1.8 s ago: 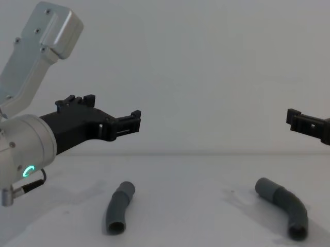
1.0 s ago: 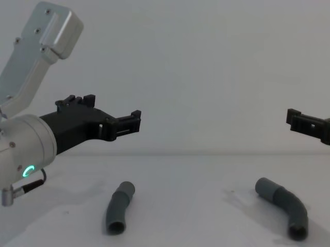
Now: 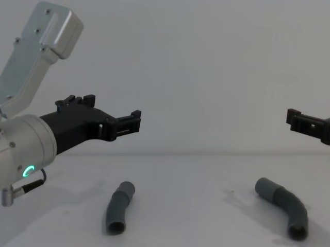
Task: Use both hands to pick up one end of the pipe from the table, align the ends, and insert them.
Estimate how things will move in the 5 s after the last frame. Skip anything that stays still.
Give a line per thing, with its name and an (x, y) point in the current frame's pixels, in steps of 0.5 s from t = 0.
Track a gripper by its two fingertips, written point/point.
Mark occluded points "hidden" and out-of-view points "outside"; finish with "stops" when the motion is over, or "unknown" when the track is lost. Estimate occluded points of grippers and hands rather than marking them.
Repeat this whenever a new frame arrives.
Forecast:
robot's left gripper: (95, 99)/(138, 116) (95, 99)/(138, 116) (95, 99)/(138, 116) (95, 106)/(137, 124) (89, 129)/(130, 147) (90, 146)/(130, 166) (91, 160)/(131, 179) (95, 169)/(135, 186) (95, 176)/(135, 192) (95, 180)/(135, 195) (100, 185)/(139, 200)

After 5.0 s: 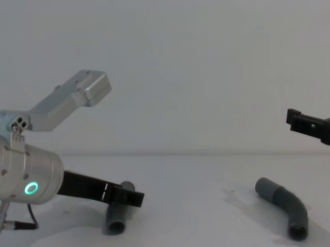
gray hose with white connector: (120, 205) (118, 205) (116, 205) (115, 205) (113, 204) stops
robot's left gripper: (100, 185)/(139, 200) (104, 190)/(140, 204) (113, 194)/(133, 202) (115, 196)/(130, 202) stops
robot's right gripper: (290, 111)/outside (290, 111)/outside (290, 111)/outside (290, 111)/outside (290, 112)/outside (280, 132)/(326, 118) (271, 165)/(314, 147) (270, 178)/(311, 166) (266, 182)/(307, 172) (261, 189)/(301, 178) (261, 196)/(301, 186)

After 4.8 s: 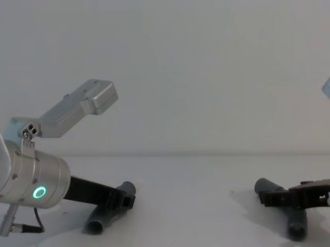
gray hose with white connector: (111, 204) (111, 204) (111, 204) (111, 204) (112, 204) (115, 192) (126, 168) (137, 151) (142, 148) (151, 148) (160, 158)
curved gray hose with socket: (287, 205) (287, 205) (287, 205) (290, 204) (291, 203) (293, 195) (298, 171) (305, 148) (313, 151) (317, 173) (317, 167)
robot's left gripper: (115, 196)/(129, 202) (115, 196)/(129, 202) (115, 196)/(129, 202) (115, 196)/(129, 202) (115, 196)/(129, 202) (119, 187)/(132, 194) (134, 155)/(146, 164) (147, 140)/(159, 150) (153, 139)/(164, 150) (166, 140)/(175, 152) (179, 154)/(185, 167)
robot's right gripper: (261, 194)/(301, 183) (262, 197)/(303, 189) (268, 198)/(298, 193) (279, 197)/(290, 195) (281, 197)/(289, 195) (281, 190)/(288, 188) (285, 162)/(292, 160) (294, 139)/(300, 136) (308, 151)/(312, 145) (315, 179)/(318, 171) (316, 168)/(319, 159)

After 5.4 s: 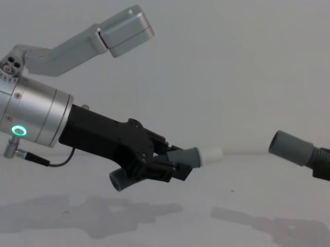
gray hose with white connector: (164, 164) (165, 161) (170, 164) (173, 167) (177, 168) (181, 171) (184, 171) (187, 173) (187, 179) (189, 178) (187, 180)
curved gray hose with socket: (316, 159) (308, 178) (305, 180) (303, 182) (299, 185) (295, 184) (292, 187) (292, 186) (293, 183) (291, 190) (287, 200)
robot's left gripper: (183, 159)/(188, 173) (184, 156)/(188, 171) (189, 160)/(192, 175) (193, 163)/(195, 179) (197, 165)/(199, 180) (201, 169)/(203, 184) (202, 168)/(204, 183) (205, 171)/(207, 186) (206, 176)/(207, 191) (207, 175)/(208, 189) (210, 177)/(210, 193)
robot's right gripper: (314, 162)/(318, 154) (306, 181)/(309, 172) (303, 185)/(305, 176) (300, 186)/(303, 177) (297, 189)/(299, 180) (292, 187)/(294, 178) (288, 190)/(290, 181) (288, 188)/(290, 179) (289, 185)/(291, 176) (288, 194)/(289, 184) (282, 205)/(283, 193)

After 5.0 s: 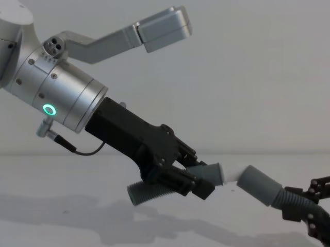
gray hose with white connector: (187, 180) (184, 197) (175, 201) (175, 200) (174, 199) (171, 200) (167, 201) (167, 200) (169, 198) (173, 199) (176, 200)
robot's left gripper: (210, 177)/(210, 193) (208, 193)/(206, 209) (197, 199)/(195, 215) (196, 197)/(194, 212) (198, 197)/(196, 213) (193, 198)/(189, 214) (188, 202)/(184, 218) (187, 201)/(183, 216) (190, 199)/(185, 214) (193, 201)/(188, 216) (196, 202)/(191, 217)
robot's right gripper: (282, 205)/(283, 193) (279, 204)/(280, 193) (278, 203)/(280, 191) (277, 205)/(278, 193) (277, 206)/(278, 194) (276, 208)/(277, 196) (277, 209)/(278, 198) (279, 211)/(280, 199) (279, 211)/(279, 198) (276, 208)/(277, 196) (276, 207)/(277, 195)

